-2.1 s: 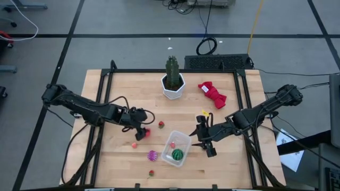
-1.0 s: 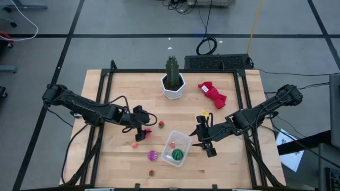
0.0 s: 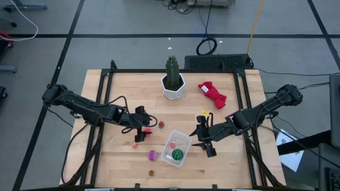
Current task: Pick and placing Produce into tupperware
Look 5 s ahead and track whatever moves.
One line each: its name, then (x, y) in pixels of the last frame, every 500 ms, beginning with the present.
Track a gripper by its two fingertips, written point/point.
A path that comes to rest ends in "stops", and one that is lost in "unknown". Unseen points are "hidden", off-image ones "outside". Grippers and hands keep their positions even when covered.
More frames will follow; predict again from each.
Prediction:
robot's left gripper: (152, 121)/(152, 134) (152, 121)/(153, 133) (145, 121)/(152, 129) (138, 126)/(146, 133) (139, 125)/(147, 134) (142, 128)/(149, 137) stops

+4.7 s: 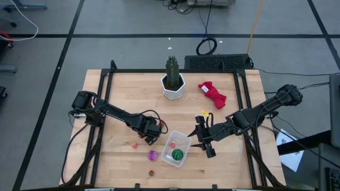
robot's left gripper: (142, 128)/(149, 137) (142, 128)/(149, 137) (143, 130)/(148, 135) (142, 131)/(147, 137) (141, 131)/(147, 138) (139, 127)/(145, 134) (140, 126)/(145, 133) (139, 122)/(142, 130) (135, 122)/(141, 128) (136, 126)/(144, 129) (138, 127)/(146, 127)
robot's right gripper: (190, 145)/(188, 137) (190, 145)/(188, 137) (190, 145)/(188, 137) (190, 145)/(188, 137) (191, 145)/(188, 137) (193, 142)/(190, 133) (193, 142)/(190, 134) (193, 142)/(190, 134) (193, 142)/(190, 134) (193, 142)/(191, 134) (198, 139)/(195, 131)

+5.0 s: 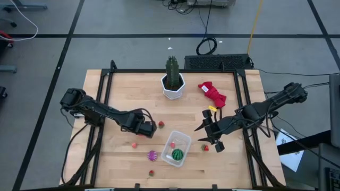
robot's left gripper: (138, 127)/(146, 127) (140, 126)/(149, 126) (137, 129)/(150, 127) (135, 132)/(148, 127) (134, 132)/(147, 126) stops
robot's right gripper: (198, 139)/(195, 131) (201, 138)/(198, 130) (207, 138)/(204, 130) (217, 134)/(213, 126) (218, 134)/(215, 126) (220, 133)/(217, 126) (225, 136)/(221, 129) stops

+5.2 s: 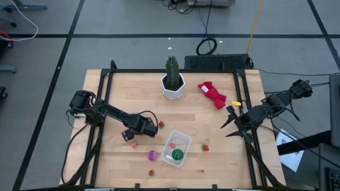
red toy dragon fruit: (141, 132) (141, 132) (142, 132) (142, 131) (145, 129) (146, 129) (147, 129) hidden hidden (168, 137) hidden
robot's left gripper: (134, 133)/(145, 127) (136, 131)/(142, 128) (137, 131)/(144, 128) (138, 130)/(145, 128) (143, 127)/(150, 125) (145, 127)/(153, 124) (145, 126)/(153, 124) (156, 124)/(163, 123) (159, 120)/(167, 120) (166, 133)/(175, 135) (171, 142)/(179, 144)

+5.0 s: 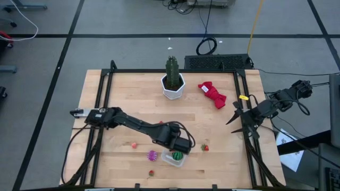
robot's left gripper: (171, 142)/(179, 144) (173, 139)/(181, 142) (174, 141)/(182, 143) (174, 142)/(181, 144) (175, 142)/(183, 144) (175, 143)/(183, 145) (173, 143)/(183, 146) (173, 141)/(187, 145) (160, 138)/(175, 142) (149, 131)/(164, 134) (142, 109)/(153, 118)

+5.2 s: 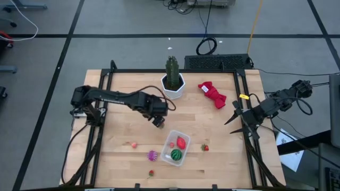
toy strawberry: (161, 125) (161, 125) (161, 124) (161, 124) (158, 123) (154, 122) (152, 122) (152, 122) (152, 122) (151, 122) hidden
robot's left gripper: (147, 110)/(157, 119) (153, 115)/(164, 121) (154, 115)/(165, 119) (154, 120)/(165, 124) (154, 117)/(164, 122) (152, 117)/(162, 123) (148, 118)/(159, 124) (147, 117)/(156, 122) (149, 119)/(154, 123) (148, 120)/(152, 122) (146, 119)/(150, 121)

